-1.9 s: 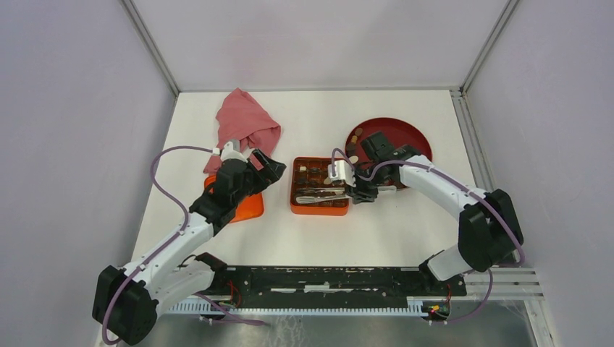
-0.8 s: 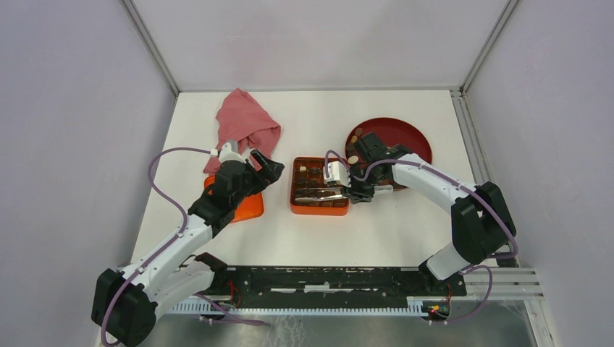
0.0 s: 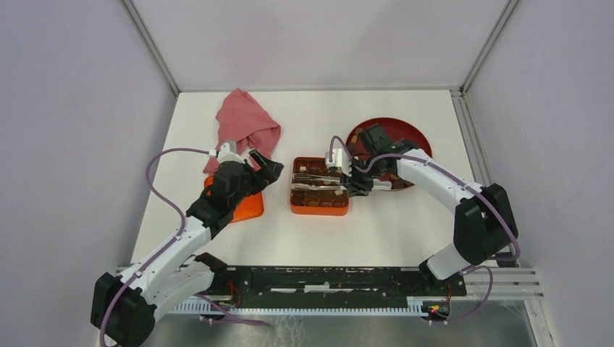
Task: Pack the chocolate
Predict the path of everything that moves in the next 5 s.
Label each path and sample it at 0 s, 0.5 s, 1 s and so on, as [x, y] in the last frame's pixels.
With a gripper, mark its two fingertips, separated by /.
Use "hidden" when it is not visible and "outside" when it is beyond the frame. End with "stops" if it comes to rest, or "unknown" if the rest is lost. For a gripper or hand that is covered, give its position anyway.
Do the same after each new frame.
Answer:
metal tongs: [342, 183] [373, 156] [392, 144] [402, 142] [397, 156] [396, 163] [393, 164] [391, 165] [391, 166] [391, 169] [396, 165]
robot's right gripper: [348, 194]/[348, 186] [374, 168]/[378, 161] [395, 153]/[400, 147] [402, 157]/[409, 152] [397, 170]/[402, 164] [396, 175]/[400, 169] [394, 178]/[398, 171] [394, 177]/[399, 170] [395, 179]/[399, 172] [394, 184]/[398, 176] [397, 176]/[402, 170]

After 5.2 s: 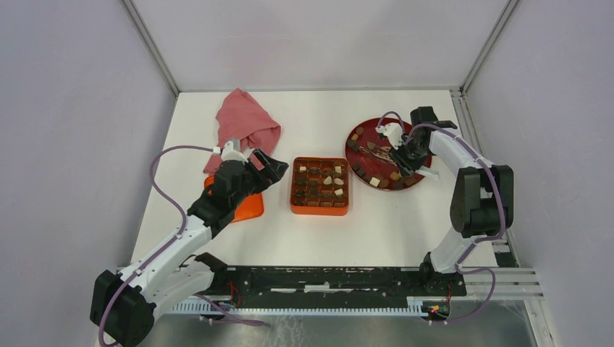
metal tongs: [401, 161] [401, 162] [399, 163] [401, 159] [384, 172] [362, 190] [359, 189] [363, 183] [366, 178] stops
white oval chocolate: [371, 148] [369, 149] [367, 150] [367, 146] [346, 165] [319, 190] [314, 189] [318, 177] [322, 166] stops
robot's left gripper: [268, 175]/[286, 164] [269, 175]/[287, 164] [269, 175]/[286, 164] [269, 175]/[287, 165] [269, 177]/[288, 166] [271, 180]/[289, 169] [271, 180]/[289, 169] [286, 180]/[298, 176] [284, 180]/[299, 177] [279, 179]/[298, 175] [272, 170]/[290, 164]
robot's right gripper: [402, 175]/[407, 168] [404, 177]/[409, 170] [402, 177]/[406, 171] [403, 172]/[407, 167] [395, 169]/[398, 163] [369, 200]/[369, 192] [364, 205]/[364, 197] [370, 194]/[371, 187] stops

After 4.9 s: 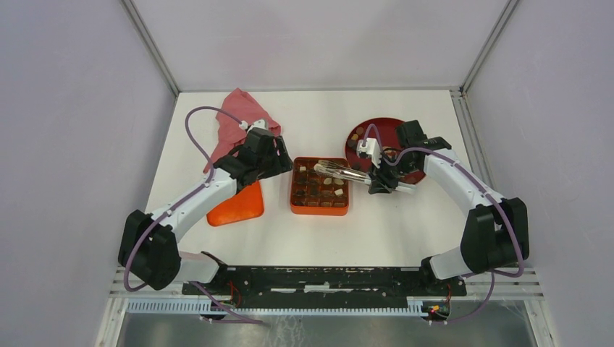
metal tongs: [365, 177] [365, 177] [365, 177] [365, 177] [365, 172] [363, 169] [360, 179] [357, 189] [355, 196] stops
orange chocolate box: [319, 186] [319, 186] [320, 186] [319, 185] [314, 182] [309, 180] [311, 183] [314, 186] stops
white oval chocolate: [320, 166] [320, 166] [320, 166] [321, 165] [320, 161] [317, 160] [314, 175] [312, 190] [310, 200] stops
robot's left gripper: [273, 169]/[292, 164] [279, 177]/[293, 173] [290, 179]/[299, 177] [296, 174]/[296, 174] [283, 167]/[283, 167] [279, 165]/[279, 165] [286, 167]/[286, 167] [285, 172]/[292, 171] [275, 162]/[287, 161] [270, 165]/[282, 163] [269, 163]/[281, 161]
robot's right gripper: [369, 191]/[370, 184] [369, 190]/[370, 183] [369, 191]/[370, 184] [369, 191]/[371, 184] [368, 180]/[370, 174] [367, 183]/[368, 175] [363, 202]/[362, 195] [364, 202]/[363, 194] [362, 207]/[361, 199] stops

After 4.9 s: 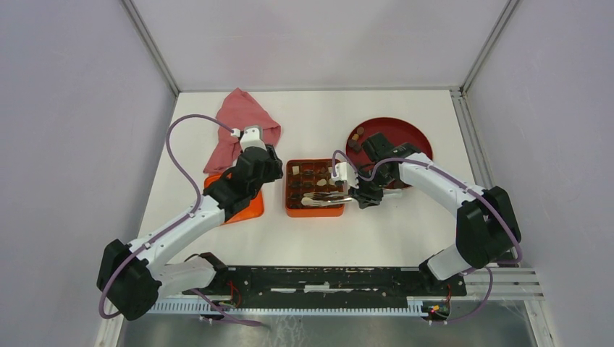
metal tongs: [352, 197] [352, 197] [352, 197] [362, 190] [390, 169] [403, 157] [398, 156] [393, 156] [393, 156] [396, 156] [398, 160]
robot's left gripper: [269, 163]/[281, 161] [268, 163]/[279, 160] [268, 163]/[280, 160] [269, 163]/[281, 161] [273, 163]/[293, 157] [278, 166]/[298, 161] stops
robot's right gripper: [360, 206]/[359, 199] [360, 207]/[359, 199] [359, 207]/[359, 198] [358, 201]/[358, 194] [396, 173]/[400, 167] [405, 173]/[410, 168] [400, 173]/[405, 167] [393, 172]/[398, 165] [395, 171]/[398, 166] [398, 167]/[402, 162] [399, 173]/[404, 168]

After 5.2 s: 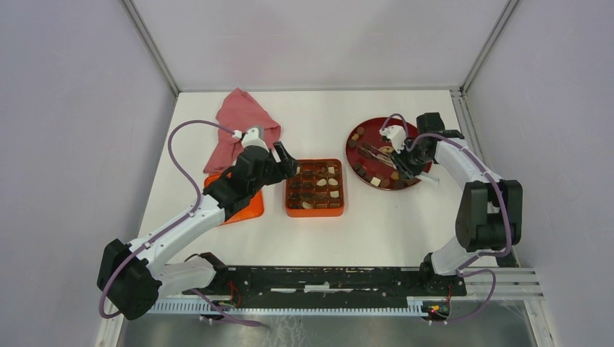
metal tongs: [398, 163] [397, 161] [397, 161] [396, 160] [397, 158] [394, 159] [388, 163] [384, 167] [382, 170] [381, 172] [377, 183]
dark chocolate piece: [362, 146] [360, 145] [359, 144] [359, 143] [358, 141] [354, 143] [346, 150] [340, 156] [337, 160] [335, 163] [331, 178]
robot's left gripper: [277, 168]/[297, 162] [275, 166]/[295, 160] [273, 166]/[296, 159] [272, 166]/[295, 157] [271, 167]/[294, 158] [269, 169]/[292, 160] [268, 169]/[291, 159] stops
robot's right gripper: [400, 177]/[404, 172] [399, 175]/[403, 170] [399, 174]/[403, 169] [399, 175]/[403, 170] [398, 172]/[402, 167] [397, 172]/[401, 166] [390, 176]/[393, 169] [388, 179]/[390, 172] [385, 182]/[387, 174] [386, 183]/[387, 176] [386, 188]/[387, 180]

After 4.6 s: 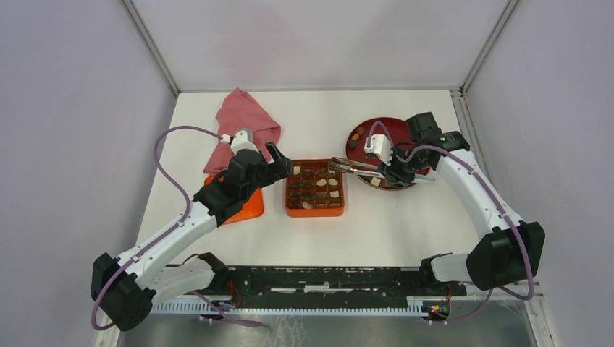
metal tongs: [381, 173] [375, 186] [370, 196] [367, 194] [367, 194] [367, 191] [368, 192] [369, 194] [368, 194] [366, 200] [364, 200]
dark chocolate piece: [335, 164] [329, 183] [324, 196] [322, 192] [321, 192] [320, 187] [321, 191] [322, 194] [322, 196] [322, 202] [321, 202]
robot's left gripper: [266, 170]/[290, 161] [264, 171]/[288, 162] [271, 180]/[289, 174] [285, 176]/[295, 175] [284, 180]/[291, 180] [286, 174]/[286, 174] [283, 166]/[283, 166] [287, 179]/[290, 179] [282, 175]/[295, 175] [279, 167]/[292, 165] [278, 166]/[291, 163]
robot's right gripper: [386, 183]/[387, 176] [385, 197]/[386, 189] [376, 205]/[376, 198] [373, 204]/[373, 197] [372, 204]/[373, 197] [372, 202]/[372, 194] [369, 192]/[369, 184] [375, 202]/[375, 194] [374, 204]/[374, 196] [374, 210]/[373, 203] [372, 211]/[371, 204]

